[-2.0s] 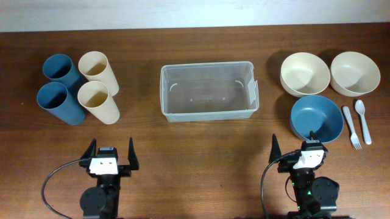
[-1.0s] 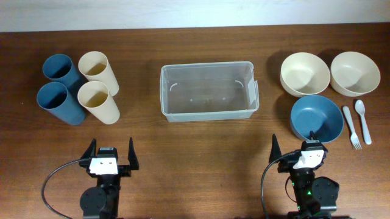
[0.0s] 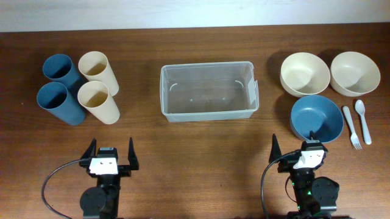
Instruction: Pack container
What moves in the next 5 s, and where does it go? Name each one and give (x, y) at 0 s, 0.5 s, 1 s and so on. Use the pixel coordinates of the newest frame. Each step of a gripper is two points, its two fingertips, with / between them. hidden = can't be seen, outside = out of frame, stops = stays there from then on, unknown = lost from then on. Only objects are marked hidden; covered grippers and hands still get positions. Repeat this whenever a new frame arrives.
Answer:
robot's right gripper: (275, 135)/(307, 133) (265, 136)/(297, 125) (325, 133)/(361, 148) (327, 130)/(363, 147) (323, 129)/(358, 147) (355, 130)/(366, 166) (346, 120)/(353, 152) (326, 120)/(338, 147) (316, 129)/(327, 155) (319, 129)/(326, 145) (321, 138)/(321, 138)

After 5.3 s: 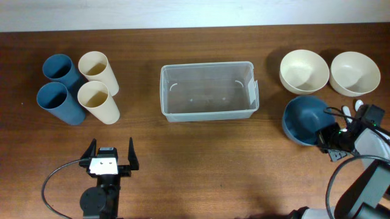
blue bowl: (308, 120) (318, 91) (263, 78) (222, 79) (221, 78) (220, 81) (217, 87) stops
robot's right gripper: (315, 143)/(315, 143) (344, 114)/(344, 114) (262, 85)/(262, 85) (237, 84)/(237, 84) (242, 87)/(242, 87) (238, 91)/(238, 91) (233, 92)/(243, 98) (234, 68)/(254, 78) (298, 55)/(321, 76) (308, 68)/(326, 91) (310, 75)/(325, 98)

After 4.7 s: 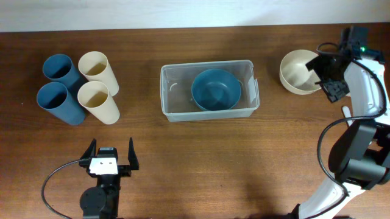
cream bowl: (304, 72) (304, 72) (304, 72) (304, 72) (303, 72) (298, 69) (293, 43) (236, 55) (223, 67) (219, 75) (217, 87)
robot's right gripper: (311, 72)/(327, 95) (306, 78)/(321, 101) (307, 79)/(319, 97) (304, 82)/(316, 99) (307, 89)/(310, 94) (309, 89)/(309, 89) (311, 57)/(311, 57) (254, 64)/(254, 64) (244, 73)/(244, 73) (239, 80)/(239, 80) (234, 82)/(239, 83)

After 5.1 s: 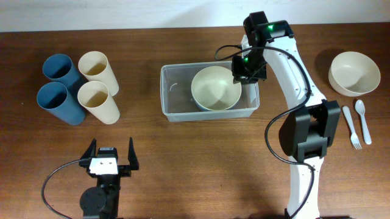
cream bowl: (355, 74) (355, 74) (355, 74) (355, 74) (355, 74) (355, 74) (355, 74) (355, 74) (351, 73) (334, 71) (329, 60)
robot's right gripper: (234, 82)/(239, 82) (231, 71)/(250, 75) (333, 48)/(357, 70) (358, 78)/(371, 104) (350, 83)/(361, 108) (351, 78)/(361, 104) (344, 77)/(355, 101) (341, 80)/(350, 101) (343, 86)/(347, 95) (344, 90)/(344, 90) (338, 77)/(338, 77)

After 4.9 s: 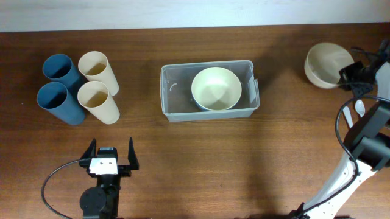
cream bowl: (330, 66) (309, 33) (238, 53) (220, 72) (218, 80) (217, 85) (217, 86) stops
robot's right gripper: (338, 82)/(338, 82) (326, 47)/(326, 47) (252, 62)/(252, 62) (242, 76)/(242, 76) (239, 83)/(240, 84) (238, 83)/(241, 83) (239, 82)/(239, 82) (239, 82)/(239, 82) (237, 85)/(240, 86) (233, 84)/(246, 87) (253, 56)/(283, 62)

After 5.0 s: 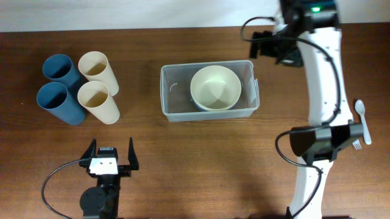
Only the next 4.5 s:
robot's left gripper: (96, 139)/(129, 138) (96, 139)/(129, 138) (96, 139)/(129, 138) (96, 139)/(129, 138) (100, 136)/(134, 137) (103, 121)/(140, 130) (115, 92)/(150, 113) (110, 93)/(141, 95) (100, 96)/(132, 94) (99, 103)/(130, 101)
robot's right gripper: (253, 56)/(283, 62) (320, 57)/(350, 72) (327, 100)/(358, 120) (331, 120)/(356, 144) stops

